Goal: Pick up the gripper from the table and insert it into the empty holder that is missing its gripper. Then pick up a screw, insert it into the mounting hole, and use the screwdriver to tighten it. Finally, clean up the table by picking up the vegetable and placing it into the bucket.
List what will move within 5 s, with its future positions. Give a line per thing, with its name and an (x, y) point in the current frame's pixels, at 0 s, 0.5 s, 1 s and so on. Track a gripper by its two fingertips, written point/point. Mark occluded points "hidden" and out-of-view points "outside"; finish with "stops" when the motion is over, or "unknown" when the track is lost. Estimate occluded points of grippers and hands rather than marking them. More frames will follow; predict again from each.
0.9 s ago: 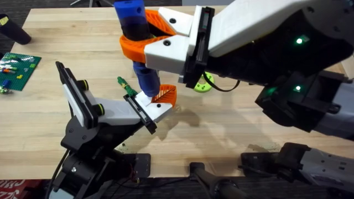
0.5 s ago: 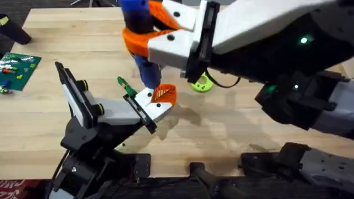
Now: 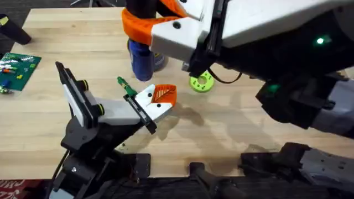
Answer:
blue electric screwdriver: (142, 23) (148, 25) (145, 35) (144, 36) (145, 39) (145, 41) (144, 42) (143, 41) (144, 37) (155, 22) (166, 7)
right gripper: (123, 14)/(138, 0) (130, 16)/(144, 0) (127, 26)/(141, 0) (127, 28)/(141, 1) (127, 30)/(141, 3) (128, 32)/(141, 6) (128, 34)/(141, 8) (126, 33)/(139, 7) (127, 30)/(140, 7) (141, 15)/(156, 3) (156, 0)/(171, 0)

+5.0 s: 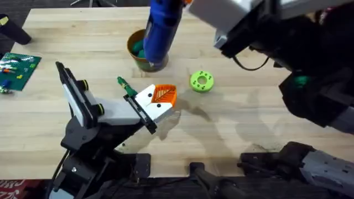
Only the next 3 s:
blue electric screwdriver: (166, 7) (158, 17) (150, 27) (144, 35) (146, 35) (147, 38) (147, 39)
right gripper: (156, 0)/(171, 0) (146, 9)/(161, 0) (136, 18)/(151, 0) (128, 25)/(143, 0) (130, 26)/(145, 0) (131, 30)/(145, 5) (131, 30)/(145, 6)

